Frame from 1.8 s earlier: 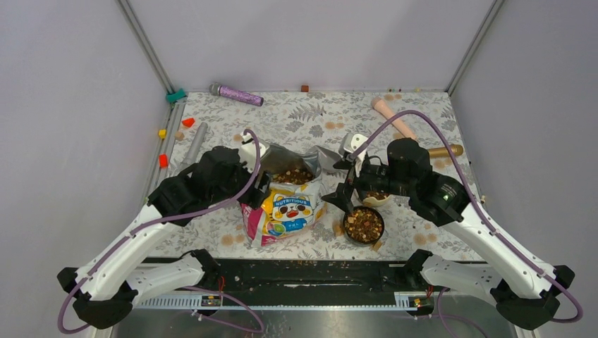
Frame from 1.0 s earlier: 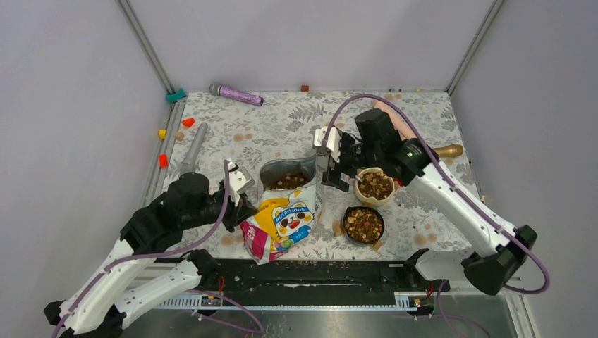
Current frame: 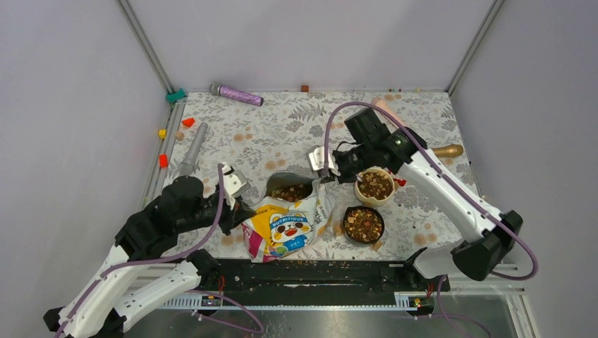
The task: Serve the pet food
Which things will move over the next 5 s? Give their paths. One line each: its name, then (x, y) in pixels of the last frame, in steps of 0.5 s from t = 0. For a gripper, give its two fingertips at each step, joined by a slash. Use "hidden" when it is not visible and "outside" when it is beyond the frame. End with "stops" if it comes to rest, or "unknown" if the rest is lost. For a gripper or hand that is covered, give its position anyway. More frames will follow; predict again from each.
robot's left gripper: (255, 211)/(255, 211) (247, 195)/(247, 195) (244, 190)/(244, 190) (237, 194)/(237, 194) (237, 195)/(238, 195) (237, 197)/(237, 197) (239, 199)/(239, 199) (239, 200)/(239, 200) (239, 200)/(240, 200) (239, 201)/(239, 201) (233, 198)/(233, 199)
robot's right gripper: (321, 182)/(321, 182) (338, 185)/(338, 185) (334, 181)/(334, 181) (332, 190)/(329, 175) (318, 186)/(316, 171) (317, 184)/(317, 178) (309, 181)/(309, 173) (312, 181)/(312, 178) (309, 186)/(308, 174) (306, 181)/(306, 181) (314, 188)/(314, 188)

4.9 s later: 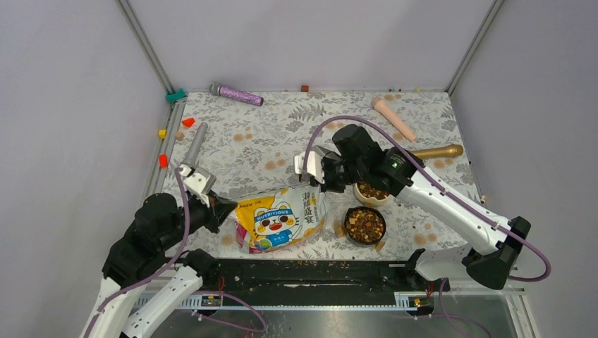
robot's left gripper: (234, 201)/(234, 201) (233, 193)/(234, 193) (232, 196)/(232, 196) (232, 196)/(232, 196) (229, 192)/(238, 198) (259, 175)/(275, 196) (274, 184)/(284, 206) (268, 188)/(277, 199) (260, 189)/(264, 194) (260, 193)/(260, 193) (259, 196)/(259, 196)
robot's right gripper: (314, 183)/(314, 183) (315, 189)/(314, 187) (308, 186)/(307, 171) (297, 189)/(295, 181) (299, 186)/(299, 186) (307, 193)/(307, 193) (307, 191)/(307, 191) (309, 192)/(309, 192) (315, 196)/(315, 196) stops

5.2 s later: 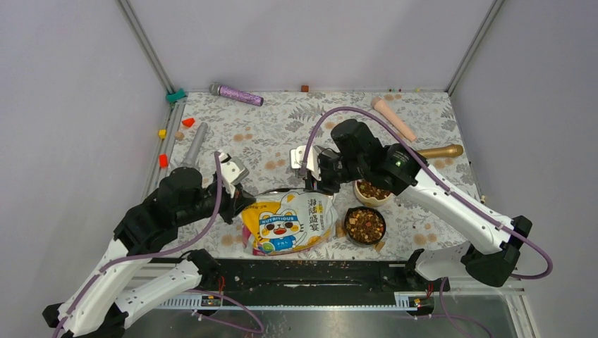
colorful pet food bag: (289, 221) (280, 222) stops
robot's left gripper: (255, 198)/(255, 198) (250, 202)/(250, 202) (249, 202)/(249, 202) (250, 202)/(250, 202) (248, 203)/(248, 203) (247, 203)/(247, 203) (247, 203)/(247, 204) (247, 203)/(248, 205) (231, 198)/(242, 207) (236, 203)/(237, 203) (237, 203)/(237, 203)
robot's right gripper: (304, 190)/(303, 179) (291, 197)/(289, 183) (287, 191)/(287, 191) (279, 197)/(279, 193) (275, 198)/(275, 192) (263, 201)/(263, 199) (260, 204)/(259, 200) (253, 205)/(253, 205) (254, 205)/(254, 205) (253, 208)/(253, 203) (243, 208)/(242, 201)

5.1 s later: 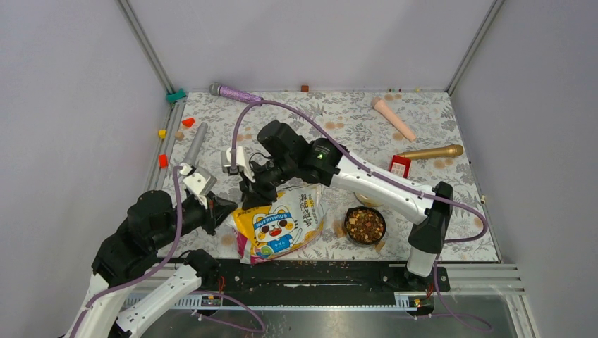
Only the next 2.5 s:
robot's left gripper: (237, 203)/(238, 204) (236, 199)/(236, 199) (235, 191)/(235, 191) (233, 191)/(233, 191) (209, 162)/(238, 177) (176, 149)/(208, 135)
robot's right gripper: (243, 209)/(242, 204) (241, 201)/(241, 201) (252, 198)/(251, 190) (253, 190)/(253, 190) (273, 186)/(284, 155) (394, 129)/(424, 133)

